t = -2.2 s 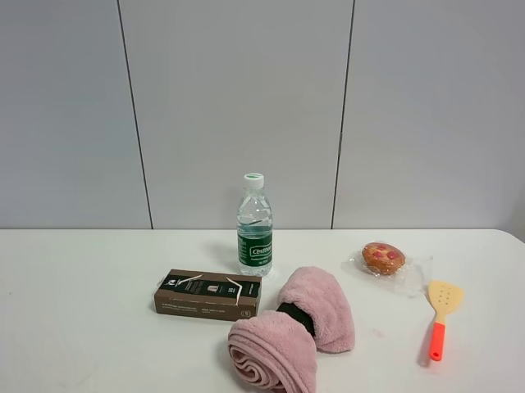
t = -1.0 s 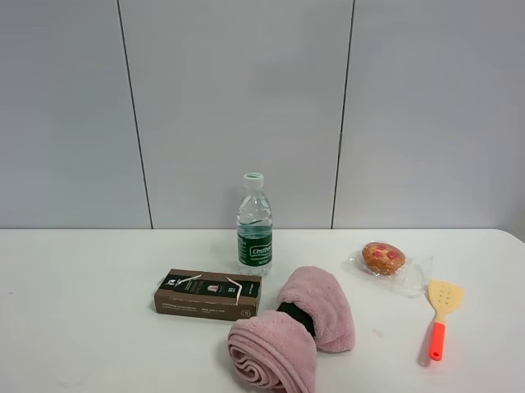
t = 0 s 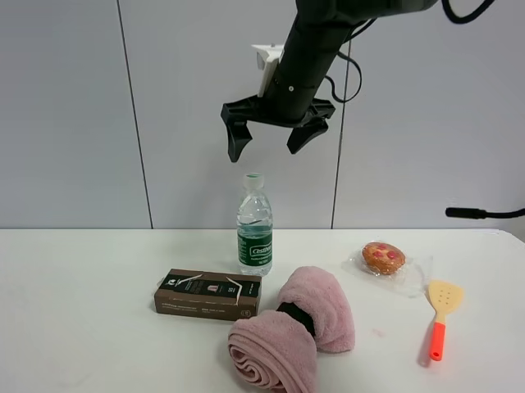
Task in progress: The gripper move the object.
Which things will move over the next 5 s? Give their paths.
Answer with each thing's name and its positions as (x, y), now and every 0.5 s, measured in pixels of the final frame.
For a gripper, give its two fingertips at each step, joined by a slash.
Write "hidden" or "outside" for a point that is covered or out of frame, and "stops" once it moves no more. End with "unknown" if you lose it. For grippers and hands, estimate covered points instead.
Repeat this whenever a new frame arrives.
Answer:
clear water bottle with green label: (254, 227) (254, 227) (254, 227) (254, 227) (253, 226) (248, 226) (245, 226) (228, 197) (194, 144) (135, 135) (104, 174)
black robot gripper: (234, 160)/(292, 152) (231, 183)/(287, 171) (228, 205)/(281, 190) (226, 227)/(276, 209) (227, 239)/(275, 221) (228, 242)/(268, 224) (230, 238)/(262, 221) (211, 206)/(248, 193) (174, 146)/(218, 142) (112, 138)/(165, 132) (81, 185)/(136, 161)

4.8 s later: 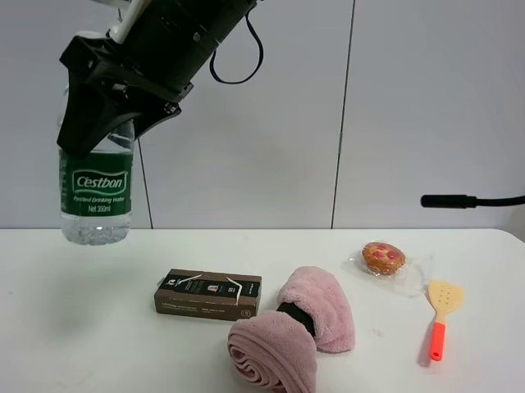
clear water bottle with green label: (96, 146) (113, 202) (130, 250) (123, 280) (119, 304) (119, 303) (120, 306) (121, 310) (122, 313) stops
black robot gripper: (71, 152)/(130, 141) (92, 216)/(142, 183) (112, 263)/(154, 227) (108, 298)/(149, 263) (103, 320)/(143, 288) (103, 319)/(143, 287) (107, 285)/(149, 252) (112, 242)/(156, 208) (117, 199)/(163, 164) (167, 114)/(217, 77) outside

